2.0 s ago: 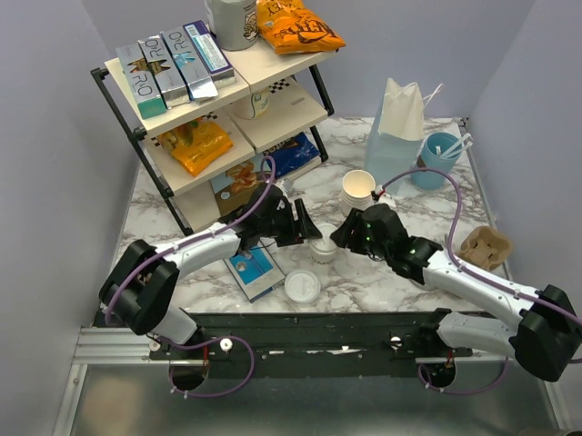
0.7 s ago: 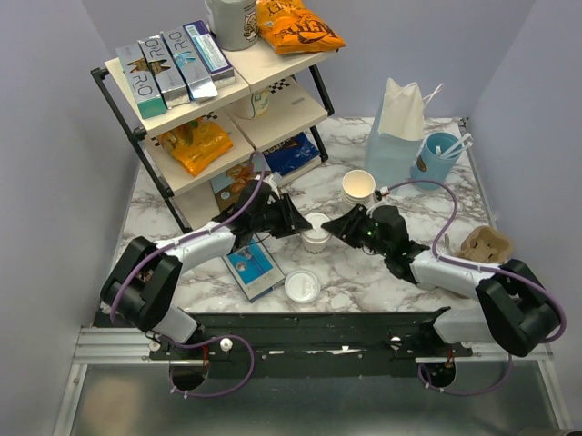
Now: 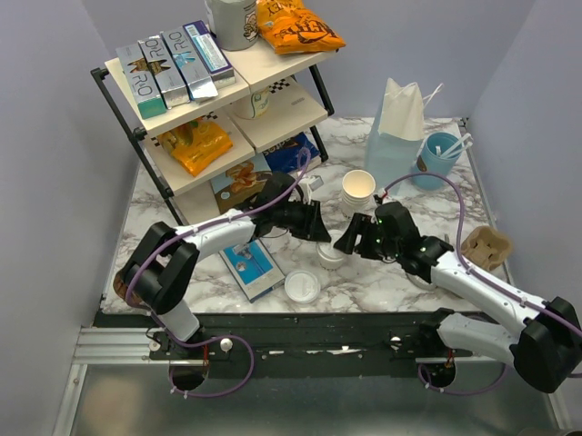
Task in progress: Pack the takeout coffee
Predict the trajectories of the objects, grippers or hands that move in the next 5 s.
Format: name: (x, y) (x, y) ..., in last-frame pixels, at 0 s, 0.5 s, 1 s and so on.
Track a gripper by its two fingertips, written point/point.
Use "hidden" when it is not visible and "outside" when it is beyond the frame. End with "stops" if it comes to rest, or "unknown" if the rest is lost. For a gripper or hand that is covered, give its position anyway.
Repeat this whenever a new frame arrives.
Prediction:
white lidded coffee cup: (332, 250) (335, 256) (336, 259) (336, 258) (337, 259) (335, 261) (331, 263) (326, 261) (327, 257) (329, 253) (328, 245)
robot's left gripper: (324, 237)/(330, 239) (330, 244)/(334, 246) (331, 245)/(335, 248) (330, 244)/(335, 247) (323, 243)/(337, 248) (318, 243)/(339, 249) (300, 248)/(324, 247) (305, 256)/(324, 252) (315, 252)/(322, 250) (316, 250)/(322, 249) (318, 245)/(324, 243)
robot's right gripper: (336, 246)/(355, 249) (341, 251)/(357, 255) (342, 248)/(354, 252) (344, 251)/(351, 254) (346, 251)/(352, 254) (343, 253)/(349, 255) (342, 254)/(348, 256) (338, 252)/(343, 255) (340, 251)/(344, 254) (341, 248)/(345, 251) (343, 244)/(347, 246)

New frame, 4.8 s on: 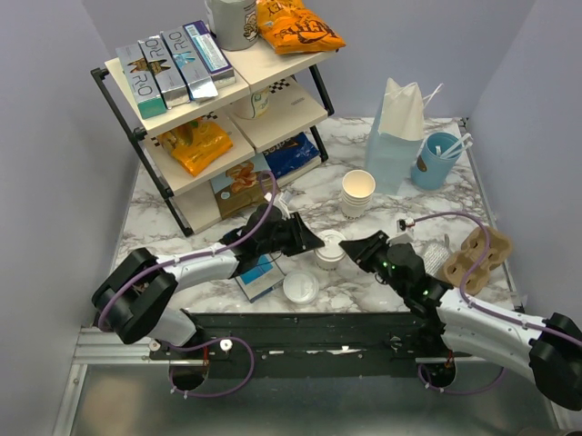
white lidded coffee cup: (329, 250) (326, 239) (303, 229) (290, 222) (293, 221) stops
light blue paper bag: (396, 139) (396, 139) (396, 139) (396, 139) (396, 139) (396, 139) (396, 139) (396, 139) (396, 139) (398, 140) (412, 151)
robot's left gripper: (316, 248)/(322, 246) (313, 235)/(319, 233) (279, 219)/(284, 217) (268, 222)/(280, 217) (260, 224)/(283, 216) (247, 208)/(273, 202) (230, 235)/(256, 227) (229, 237)/(255, 229) (234, 244)/(259, 237) stops
robot's right gripper: (342, 245)/(346, 248) (337, 233)/(341, 236) (304, 215)/(308, 217) (299, 215)/(304, 217) (297, 206)/(314, 211) (317, 186)/(343, 189) (362, 193)/(392, 190) (372, 145)/(407, 147) (368, 122)/(396, 122) (385, 132)/(385, 132) (413, 138)/(413, 138)

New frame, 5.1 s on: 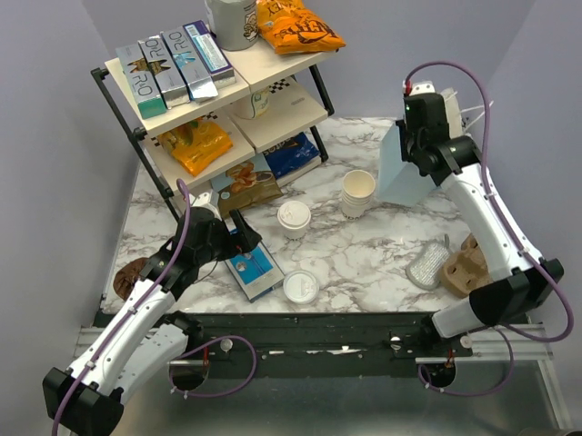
light blue paper bag: (416, 154) (410, 173) (406, 174) (403, 176) stops
robot's right gripper: (414, 146)/(414, 146) (407, 167)/(407, 167) (395, 174)/(412, 172) (417, 159)/(456, 166) (486, 188)/(516, 211) (483, 233)/(504, 258) (483, 241)/(501, 267) (488, 242)/(503, 263) (488, 246)/(502, 266) (492, 251)/(500, 263) (498, 255)/(498, 256)

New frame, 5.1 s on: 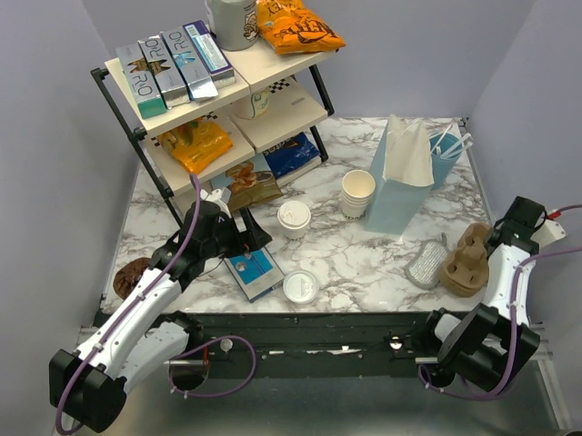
brown cardboard cup carrier: (474, 256) (478, 250) (482, 244) (486, 215) (452, 223) (404, 245) (357, 266) (358, 271) stops
robot's right gripper: (499, 255)/(499, 255) (506, 244)/(506, 244) (504, 242)/(504, 242) (511, 208)/(511, 208) (488, 166)/(488, 166) (382, 170)/(382, 170) (360, 243)/(360, 243) (359, 252)/(375, 256) (320, 230)/(336, 199) (340, 256)/(320, 228) (368, 279)/(347, 257)

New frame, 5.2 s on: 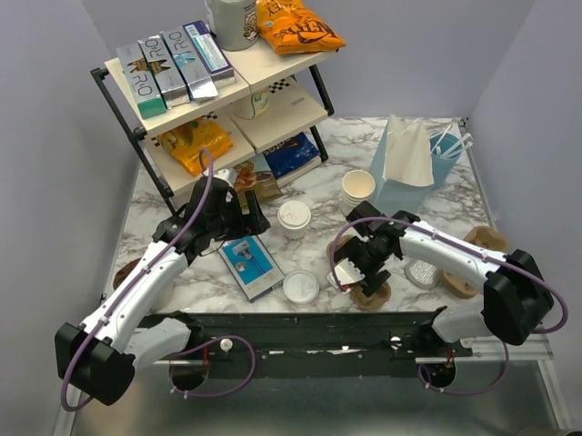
light blue paper bag: (401, 177) (401, 177) (401, 177) (401, 177) (401, 177) (401, 177) (401, 177) (401, 178) (372, 218) (348, 253) (350, 253)
brown cardboard cup carrier: (358, 272) (357, 269) (356, 267) (354, 246) (351, 194) (417, 156) (471, 176) (469, 178) (427, 206) (385, 234) (368, 249)
robot's left gripper: (241, 229)/(268, 224) (237, 227)/(265, 224) (236, 227)/(264, 223) (237, 227)/(265, 222) (244, 221)/(270, 216) (314, 169)/(340, 171) (373, 156)/(399, 162) (386, 169)/(392, 170) (365, 205)/(365, 205) (341, 230)/(341, 230) (339, 230)/(339, 230)
robot's right gripper: (366, 282)/(346, 261) (358, 277)/(345, 262) (359, 280)/(346, 265) (353, 260)/(344, 247) (347, 202)/(346, 186) (417, 149)/(436, 143) (463, 169)/(479, 168) (461, 172)/(477, 171) (441, 185)/(456, 178) (375, 235)/(379, 220) (364, 257)/(368, 246)

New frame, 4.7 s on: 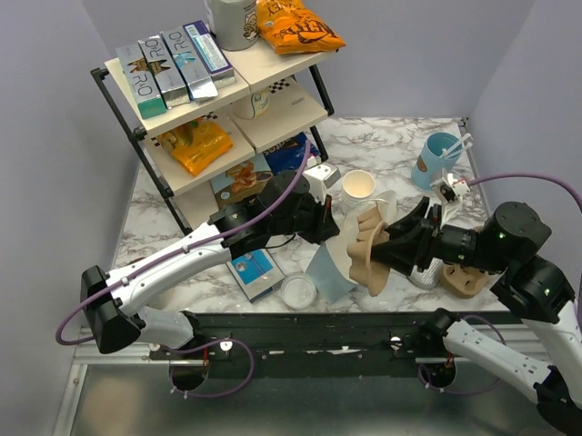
light blue paper bag: (349, 252) (351, 254) (354, 258) (353, 259) (354, 259) (356, 257) (358, 253) (359, 248) stops
robot's left gripper: (339, 231)/(339, 231) (338, 232)/(338, 232) (340, 244)/(340, 244) (340, 245)/(340, 245) (344, 245)/(344, 245) (351, 243)/(351, 243) (349, 231)/(349, 231) (346, 225)/(346, 225) stops
robot's right gripper: (366, 250)/(369, 237) (357, 254)/(363, 246) (367, 249)/(377, 242) (376, 257)/(388, 250) (376, 254)/(389, 249) (380, 249)/(394, 245) (376, 251)/(391, 246) (367, 250)/(383, 244) (362, 242)/(390, 232) (359, 249)/(385, 241) (348, 250)/(373, 247)

